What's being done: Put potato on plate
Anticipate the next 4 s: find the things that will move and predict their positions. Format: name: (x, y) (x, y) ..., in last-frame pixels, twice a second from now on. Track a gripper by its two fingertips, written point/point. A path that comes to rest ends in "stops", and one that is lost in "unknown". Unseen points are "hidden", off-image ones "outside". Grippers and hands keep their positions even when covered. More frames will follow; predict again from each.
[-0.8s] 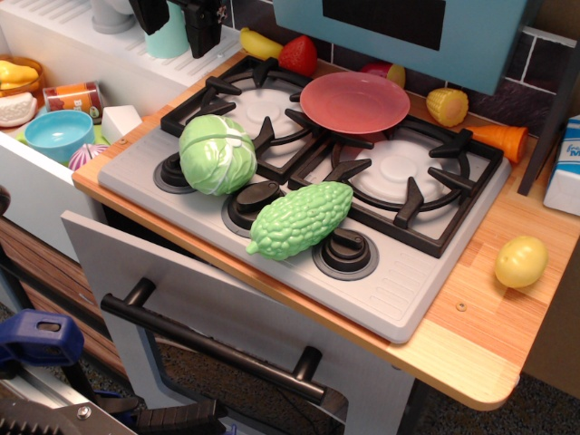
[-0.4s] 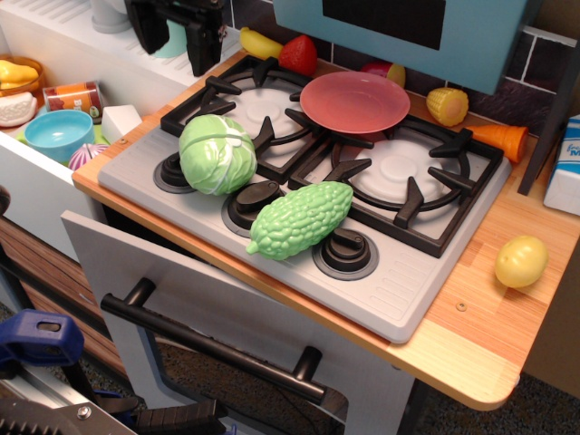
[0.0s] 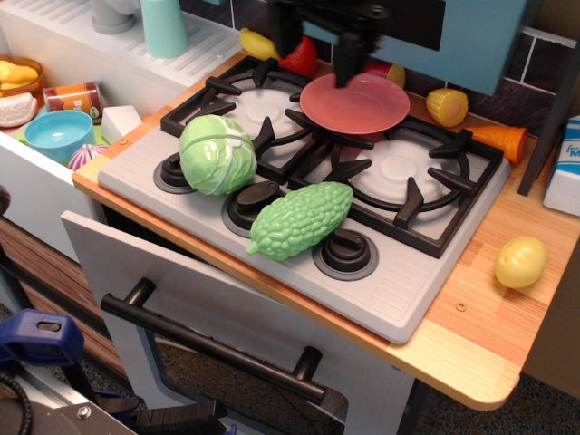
yellow toy potato: (521, 262) (521, 262) (521, 262) (521, 262) (515, 255) (511, 253) (485, 220) (428, 141) (370, 62)
black robot gripper: (284, 56)/(341, 86) (393, 118)/(460, 159) (449, 188)/(519, 236) (454, 223)/(519, 272) (476, 243)/(543, 288) (479, 249)/(535, 284) (459, 222)/(506, 250) (405, 146)/(446, 171) (352, 70)/(385, 92)

